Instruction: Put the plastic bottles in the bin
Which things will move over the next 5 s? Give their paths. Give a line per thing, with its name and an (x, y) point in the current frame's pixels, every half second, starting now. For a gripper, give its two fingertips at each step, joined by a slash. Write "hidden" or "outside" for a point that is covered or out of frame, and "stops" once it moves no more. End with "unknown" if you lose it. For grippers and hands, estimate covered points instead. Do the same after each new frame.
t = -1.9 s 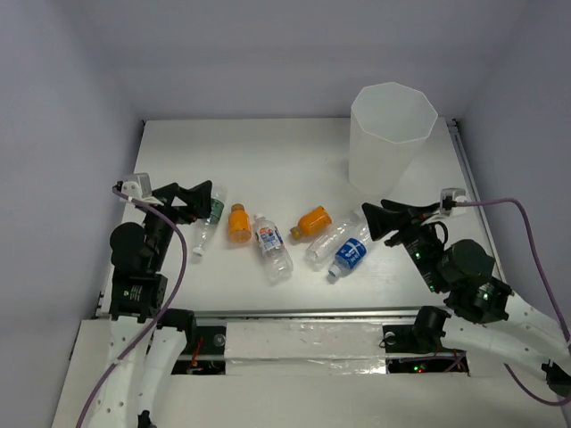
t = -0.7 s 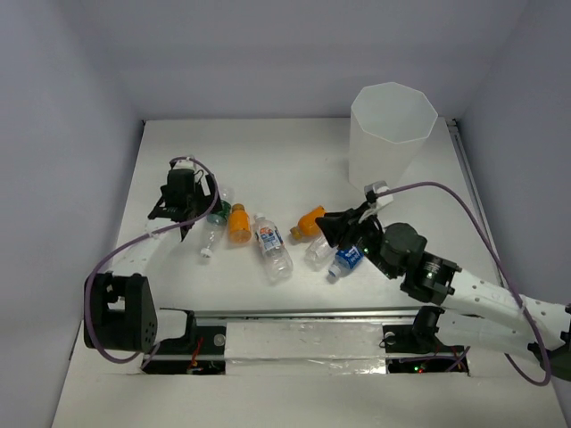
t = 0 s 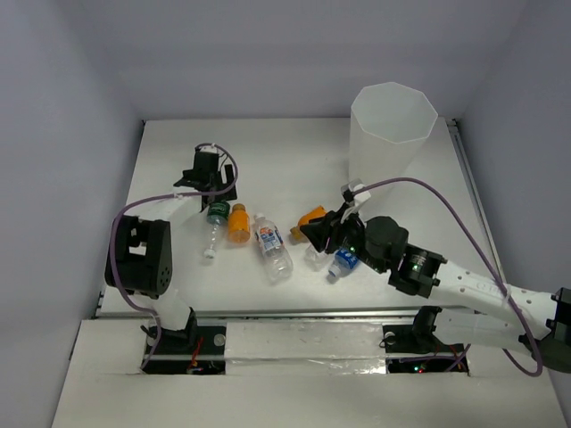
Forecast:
clear bottle with green label: (216, 223) (212, 222) (198, 198) (181, 181) (180, 182) (185, 182) (211, 181) (250, 164) (296, 119) (347, 78) (373, 60)
small orange bottle: (238, 224) (238, 224) (238, 224) (238, 223) (235, 219) (249, 140) (411, 68) (401, 95) hidden hidden hidden
left gripper: (228, 165)/(236, 198) (219, 167)/(225, 199) (185, 156)/(206, 188) (176, 155)/(183, 188) (176, 156)/(181, 191) (182, 156)/(186, 191) (207, 153)/(205, 185) (247, 134)/(240, 165) (298, 88)/(292, 122) (346, 51)/(346, 84) (356, 56)/(356, 93)
right gripper: (301, 228)/(320, 251) (281, 230)/(299, 250) (247, 230)/(266, 234) (222, 228)/(244, 225) (223, 231)/(243, 227) (244, 176)/(264, 177) (385, 105)/(403, 115) (383, 121)/(402, 129) (387, 127)/(404, 138) (406, 148)/(411, 174) (405, 167)/(409, 198)

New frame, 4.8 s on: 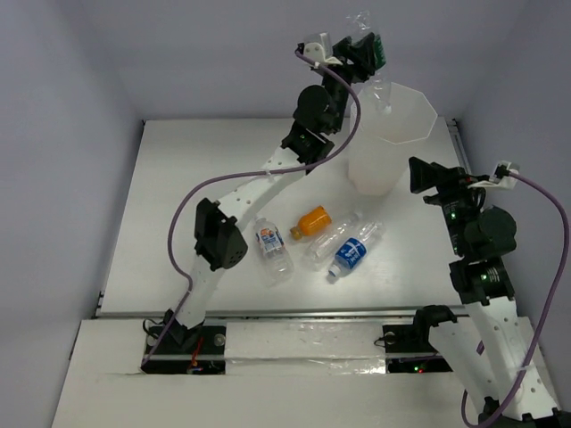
clear bottle with blue label: (356, 250) (356, 250) (356, 250) (356, 250) (356, 249) (354, 248) (362, 247) (370, 238) (383, 169) (414, 73) (402, 111)
left gripper: (373, 34)/(374, 70) (336, 80)/(336, 118) (300, 127)/(299, 165) (276, 190)/(274, 222) (262, 228)/(266, 254) (258, 232)/(277, 255) (262, 233)/(279, 257) (265, 233)/(281, 258) (263, 227)/(282, 252) (264, 224)/(280, 251) (267, 221)/(282, 248)
right gripper: (411, 159)/(413, 192) (399, 176)/(405, 205) (386, 193)/(397, 218) (373, 218)/(391, 236) (369, 232)/(391, 247) (363, 231)/(385, 248) (370, 230)/(390, 245) (377, 220)/(396, 236) (390, 150)/(403, 173) (420, 59)/(427, 85) (406, 79)/(422, 94)

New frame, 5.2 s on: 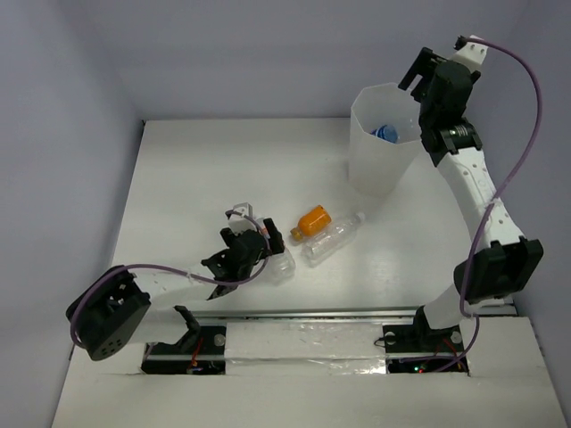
clear bottle with white, blue and orange label: (275, 249) (272, 232) (269, 215) (268, 198) (274, 182) (297, 155) (336, 94) (375, 72) (381, 98) (387, 107) (387, 108)
clear unlabelled bottle: (332, 239) (332, 239) (332, 239) (332, 239) (334, 240) (345, 238) (354, 244) (357, 247) (361, 243) (373, 229) (411, 144)
left gripper: (268, 219)/(283, 247) (266, 207)/(279, 234) (264, 195)/(276, 221) (265, 183)/(276, 209) (276, 172)/(282, 199) (303, 147)/(306, 176) (343, 96)/(350, 125) (368, 74)/(390, 93) (365, 80)/(401, 89) (350, 90)/(390, 103) (298, 169)/(318, 187)
right gripper: (401, 86)/(418, 98) (378, 138)/(396, 150) (356, 190)/(375, 202) (339, 224)/(358, 237) (338, 222)/(356, 235) (350, 220)/(367, 237) (358, 226)/(373, 244) (360, 229)/(374, 247) (364, 224)/(377, 245) (378, 209)/(388, 233) (402, 141)/(416, 158)

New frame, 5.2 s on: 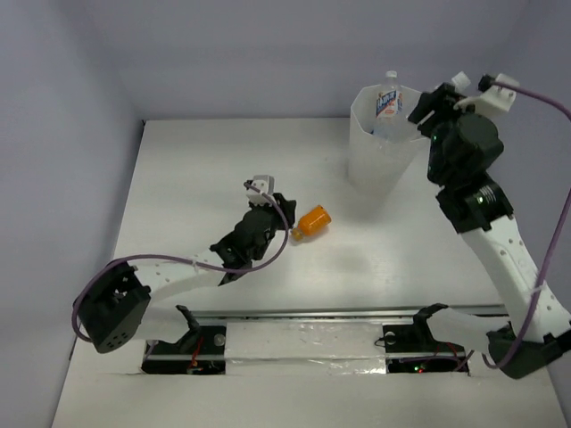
small orange bottle: (311, 223) (311, 223) (311, 223) (311, 223) (313, 224) (314, 221) (326, 183) (361, 97) (377, 95) (372, 123) (368, 120)
clear unlabelled bottle: (423, 116) hidden hidden (403, 143) stops
left gripper: (280, 194)/(294, 215) (292, 213)/(285, 239) (299, 209)/(298, 238) (307, 206)/(310, 237) (320, 203)/(329, 231) (327, 197)/(334, 223) (333, 160)/(346, 182) (354, 77)/(381, 93) (368, 74)/(394, 84) (359, 86)/(387, 97) (286, 135)/(317, 146)
right gripper: (410, 119)/(425, 134) (399, 100)/(418, 109) (406, 103)/(423, 113) (413, 105)/(428, 117) (400, 144)/(403, 165) (402, 167)/(401, 195) (425, 173)/(420, 206) (446, 184)/(437, 220) (441, 183)/(433, 220) (438, 181)/(430, 218) (446, 184)/(437, 223)

